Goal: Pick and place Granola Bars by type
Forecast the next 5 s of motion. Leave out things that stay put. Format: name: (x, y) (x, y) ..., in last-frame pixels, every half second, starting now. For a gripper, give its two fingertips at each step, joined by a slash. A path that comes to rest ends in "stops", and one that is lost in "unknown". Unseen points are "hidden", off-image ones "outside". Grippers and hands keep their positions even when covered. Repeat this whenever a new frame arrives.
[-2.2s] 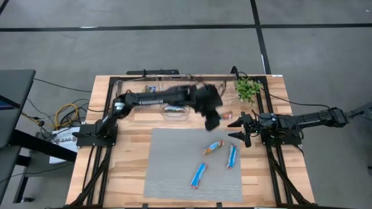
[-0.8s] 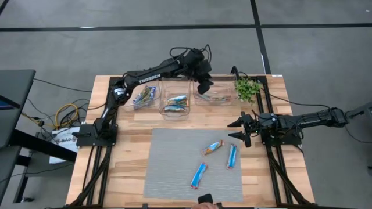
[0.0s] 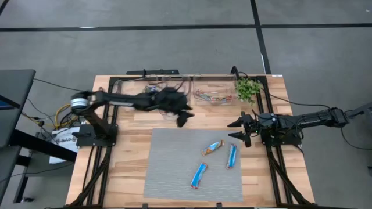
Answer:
robot's left gripper: (194, 108)/(195, 114) (161, 124)/(161, 129) (152, 125)/(152, 131) (148, 121)/(147, 128) stops
robot's right gripper: (228, 135)/(227, 127) (228, 135)/(227, 127) (228, 135)/(227, 127) (228, 135)/(227, 127) (228, 135)/(227, 127) (228, 135)/(227, 127) (228, 133)/(227, 123) (218, 127)/(219, 121) (208, 156)/(205, 146) (215, 169)/(209, 160) (208, 177)/(201, 170)

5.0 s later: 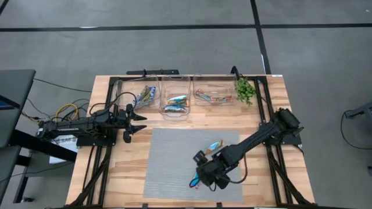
blue and pink granola bar: (199, 175) (199, 175) (196, 175) (194, 175) (171, 151) (165, 123) (176, 74) (190, 67) (204, 65) (209, 81) (208, 88)
robot's right gripper: (208, 177)/(201, 170) (203, 180)/(196, 174) (199, 178)/(193, 173) (193, 175)/(193, 175) (170, 154)/(169, 153) (162, 125)/(162, 125) (175, 78)/(175, 77) (198, 64)/(198, 64) (202, 67)/(202, 67) (214, 84)/(215, 83) (212, 86)/(216, 82)

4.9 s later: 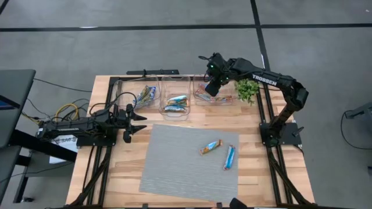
orange and blue granola bar: (211, 147) (211, 147) (211, 147) (211, 147) (211, 147) (211, 148) (203, 143) (182, 130) (171, 113) (175, 89) (176, 77)
robot's right gripper: (213, 85)/(216, 82) (204, 97)/(205, 90) (200, 129)/(197, 122) (206, 140)/(202, 132) (215, 150)/(211, 142) (217, 149)/(214, 142) (214, 146)/(213, 144) (189, 143)/(189, 141) (167, 120)/(167, 118) (168, 102)/(168, 100) (177, 74)/(178, 72)

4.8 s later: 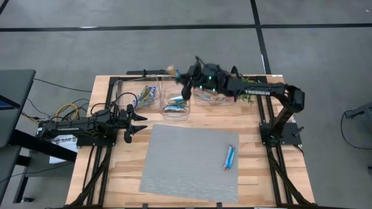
orange and blue granola bar: (177, 74) (176, 81) (175, 87) (174, 93) (173, 101) (174, 107) stops
robot's right gripper: (175, 79)/(176, 78) (179, 78)/(180, 77) (181, 92)/(181, 91) (176, 97)/(177, 95) (182, 105)/(182, 104) (181, 106)/(182, 101) (177, 113)/(178, 106) (177, 129)/(176, 122) (213, 158)/(208, 150) (238, 168)/(230, 163) (237, 161)/(231, 157)

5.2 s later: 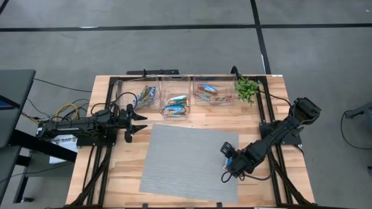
blue and pink granola bar: (230, 157) (230, 157) (227, 158) (207, 152) (197, 136) (192, 109) (196, 74) (206, 66) (213, 82) (213, 91) (213, 92)
robot's right gripper: (234, 160)/(228, 156) (231, 158)/(226, 154) (227, 157)/(226, 156) (201, 153)/(201, 152) (195, 141)/(194, 139) (185, 109)/(186, 108) (197, 70)/(197, 69) (203, 66)/(204, 65) (215, 88)/(215, 87) (216, 90)/(220, 87) (205, 82)/(211, 77)

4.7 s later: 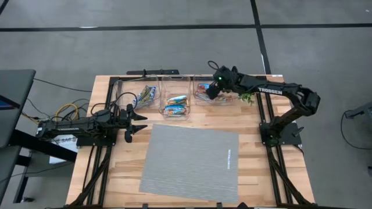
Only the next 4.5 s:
robot's right gripper: (212, 88)/(217, 84) (210, 89)/(215, 84) (223, 120)/(224, 114) (230, 137)/(228, 129) stops

